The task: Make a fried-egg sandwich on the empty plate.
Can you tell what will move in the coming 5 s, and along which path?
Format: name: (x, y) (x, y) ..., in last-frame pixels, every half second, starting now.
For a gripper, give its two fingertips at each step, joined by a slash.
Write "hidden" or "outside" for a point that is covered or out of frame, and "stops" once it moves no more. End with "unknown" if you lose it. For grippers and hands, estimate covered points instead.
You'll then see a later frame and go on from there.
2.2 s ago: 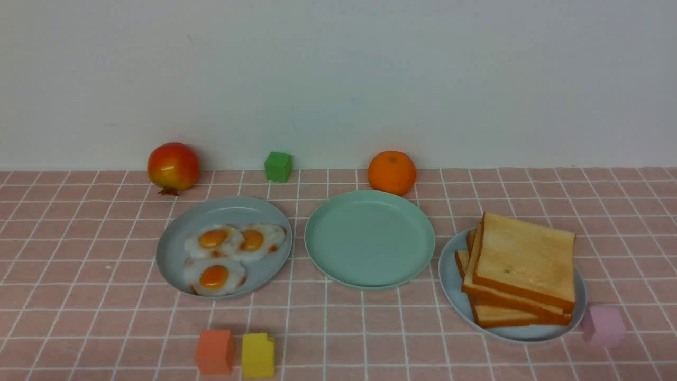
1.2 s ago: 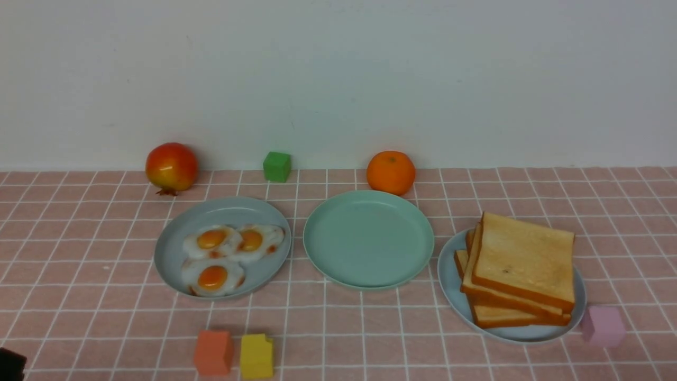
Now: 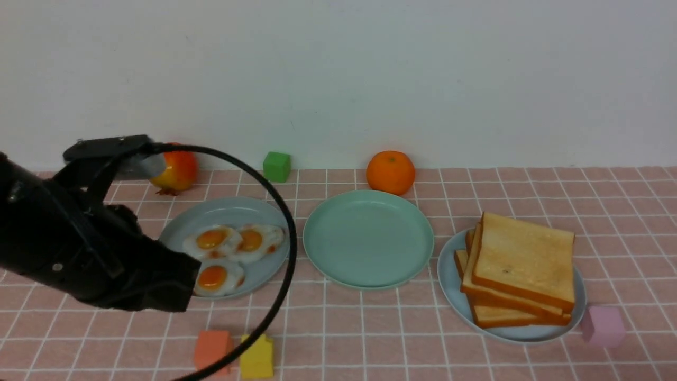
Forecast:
toast slice: (525, 261) (525, 261) (525, 261) (525, 261) (525, 261) (525, 261) (525, 261) (525, 261) (526, 261) (481, 248) (407, 236)
toast slice: (515, 272) (515, 272) (515, 272) (515, 272) (515, 272) (515, 272) (515, 272) (515, 272) (515, 272) (509, 279) (506, 283)
robot's left gripper: (183, 297)/(184, 297) (237, 297)/(238, 298) (201, 336)/(202, 337) (176, 355)/(177, 356) (176, 350)/(177, 351) (176, 349)/(177, 350) stops
robot's right gripper: outside outside (608, 299)/(611, 298) (496, 289)/(513, 266) (499, 285)/(514, 264) (497, 291)/(512, 269) (495, 286)/(513, 257) (500, 300)/(516, 270) (505, 292)/(510, 281) (496, 271)/(498, 266) (370, 232)/(372, 227)

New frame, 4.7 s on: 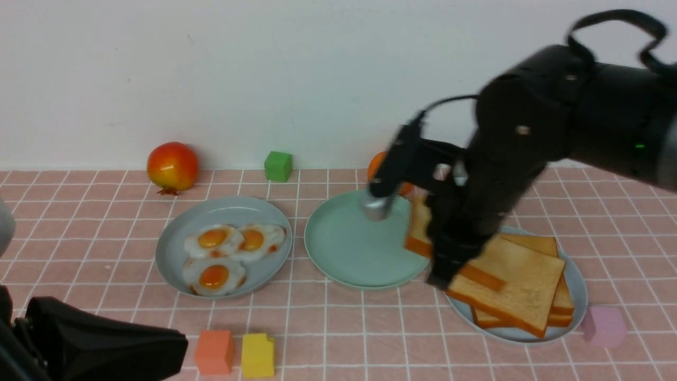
toast slice: (458, 241) (372, 233) (374, 229) (372, 235) stops
robot's left gripper: (175, 348)/(176, 349) (173, 341)/(174, 342) (173, 341)/(174, 342) (173, 346)/(174, 348) (175, 283)/(177, 284) (222, 250)/(223, 251) (228, 235)/(248, 248) (232, 242)/(250, 256) (231, 238)/(246, 250) (227, 229)/(246, 245) (231, 238)/(246, 250)
robot's right gripper: (441, 256)/(443, 251) (356, 244)/(358, 239) (357, 246)/(358, 242) (357, 262)/(368, 228) (430, 214)/(432, 211) (614, 344)/(615, 343) (638, 354)/(638, 352) (629, 369)/(630, 367) (635, 380)/(636, 377) (635, 380)/(636, 377) outside

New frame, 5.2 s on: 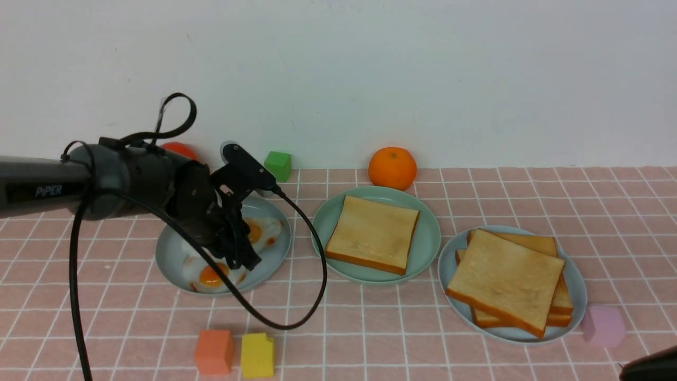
fried egg: (213, 237) (205, 228) (281, 225) (357, 223) (372, 223) stops
robot's left gripper: (233, 237)/(243, 246) (227, 211)/(231, 214) (364, 235)/(367, 239) (406, 217)/(409, 221) (403, 205)/(405, 209) (397, 220)/(399, 225) (397, 215)/(409, 236) (427, 151)/(428, 152) (285, 281)/(286, 282) (252, 318)/(253, 320) (253, 316)/(254, 317)
robot's right gripper: outside outside outside outside outside outside outside outside (530, 303)/(542, 292) (479, 305)/(502, 276) (481, 315)/(503, 285)

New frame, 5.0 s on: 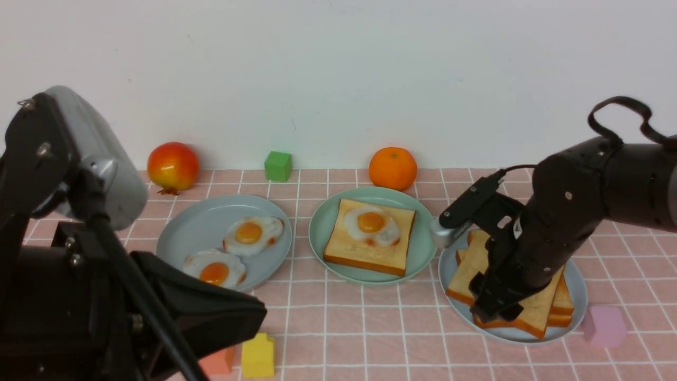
toast slice: (506, 283) (506, 283) (508, 285) (524, 282) (489, 258) (418, 219) (381, 224) (376, 227) stops
robot's left gripper: (253, 316)/(254, 317) (253, 314)/(254, 316) (252, 318)/(253, 319) (236, 324)/(237, 325) (235, 321)/(236, 322) (192, 304)/(193, 305) (175, 299)/(176, 300) (175, 299)/(176, 300) (175, 300)/(176, 301) (178, 294)/(179, 295) (60, 380)/outside
robot's right gripper: (481, 315)/(503, 285) (482, 317)/(502, 289) (488, 312)/(499, 296) (506, 296)/(508, 294) (521, 280)/(523, 277) (408, 225)/(410, 222) (364, 228)/(365, 225) (363, 246)/(364, 243) (360, 249)/(362, 243) (373, 218)/(390, 189) (553, 157)/(553, 157)

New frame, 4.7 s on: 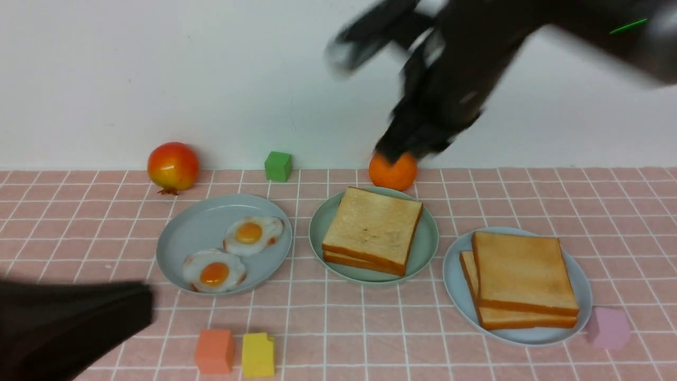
robot's left gripper: (147, 298)/(148, 299) outside outside outside outside outside outside outside outside outside outside
robot's right gripper: (413, 149)/(427, 134) (649, 240)/(650, 240) outside outside outside outside stops

